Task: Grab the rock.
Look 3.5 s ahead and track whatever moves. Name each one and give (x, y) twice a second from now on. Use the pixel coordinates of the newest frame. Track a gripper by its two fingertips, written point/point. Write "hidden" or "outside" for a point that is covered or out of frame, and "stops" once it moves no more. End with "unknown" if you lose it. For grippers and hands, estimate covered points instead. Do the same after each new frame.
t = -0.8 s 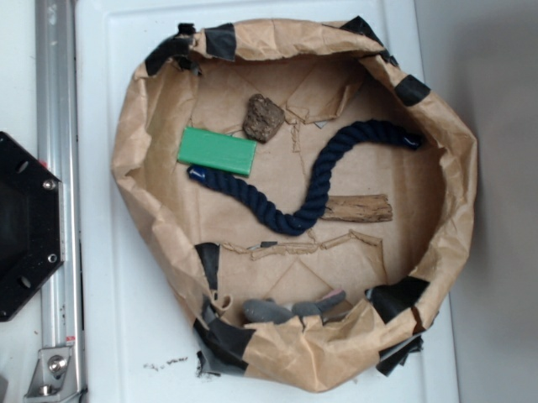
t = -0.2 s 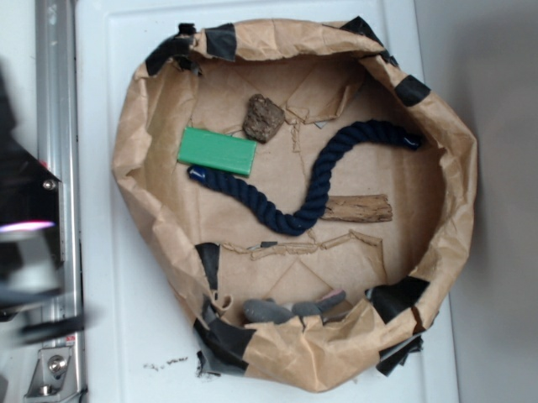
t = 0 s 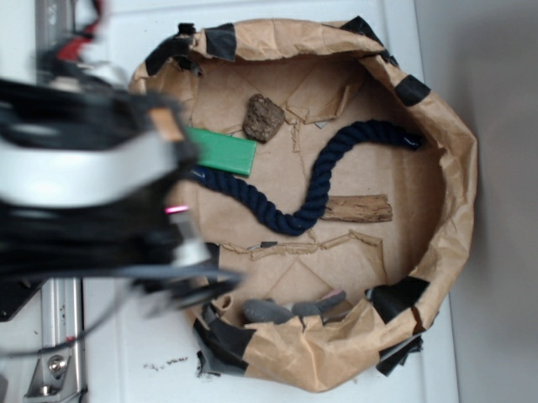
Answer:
black robot gripper: (118, 105)/(177, 227) (195, 98)/(255, 209) (229, 91)/(278, 193) (236, 80)/(271, 167) (248, 88)/(273, 150) (261, 99)/(280, 140) (263, 99)/(283, 144) (265, 99)/(287, 149)

